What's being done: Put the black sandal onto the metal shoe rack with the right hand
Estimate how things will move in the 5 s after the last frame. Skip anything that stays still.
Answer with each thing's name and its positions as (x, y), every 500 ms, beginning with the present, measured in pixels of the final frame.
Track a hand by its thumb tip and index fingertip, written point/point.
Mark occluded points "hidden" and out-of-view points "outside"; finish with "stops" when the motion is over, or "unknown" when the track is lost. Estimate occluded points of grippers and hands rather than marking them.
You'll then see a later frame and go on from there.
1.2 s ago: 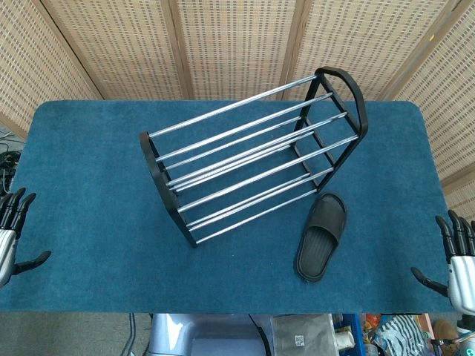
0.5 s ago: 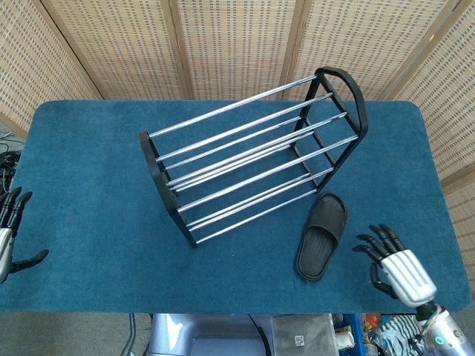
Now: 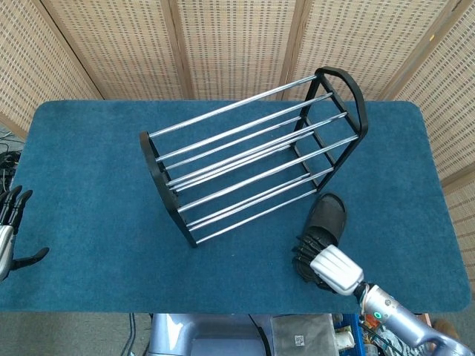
black sandal: (321, 237) (321, 237) (327, 237) (352, 231) (357, 229) (357, 229) (357, 229) (357, 229) (357, 228) (347, 230) (327, 231)
right robot hand: (310, 276)/(292, 260) (289, 280)/(268, 260) (315, 282)/(300, 264) (367, 286)/(353, 264) (399, 266)/(390, 238) (376, 264)/(371, 215) (362, 257)/(365, 212) (369, 254)/(371, 211) (375, 252)/(379, 212) (369, 255)/(371, 220) (349, 257)/(351, 219)

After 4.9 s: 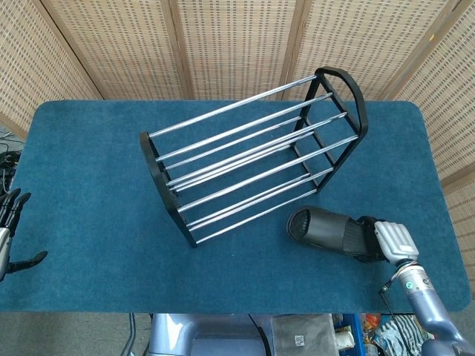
black sandal: (335, 232) (301, 217) (276, 197) (272, 190) (271, 185) (266, 182) (255, 181) stops
left robot hand: (47, 252)/(30, 194) (42, 251)/(24, 192) (38, 248)/(19, 189) (38, 246)/(18, 187) (37, 245)/(17, 185) (35, 244)/(14, 185) (34, 244)/(13, 185) (34, 244)/(13, 185) (35, 245)/(13, 185) (34, 247)/(13, 187) (37, 248)/(16, 189)
right robot hand: (356, 258)/(358, 220) (322, 244)/(328, 208) (294, 227)/(306, 195) (287, 222)/(303, 193) (280, 217)/(300, 192) (274, 215)/(295, 190) (266, 216)/(286, 187) (263, 215)/(285, 181) (265, 219)/(290, 182) (279, 228)/(304, 190) (313, 229)/(336, 189)

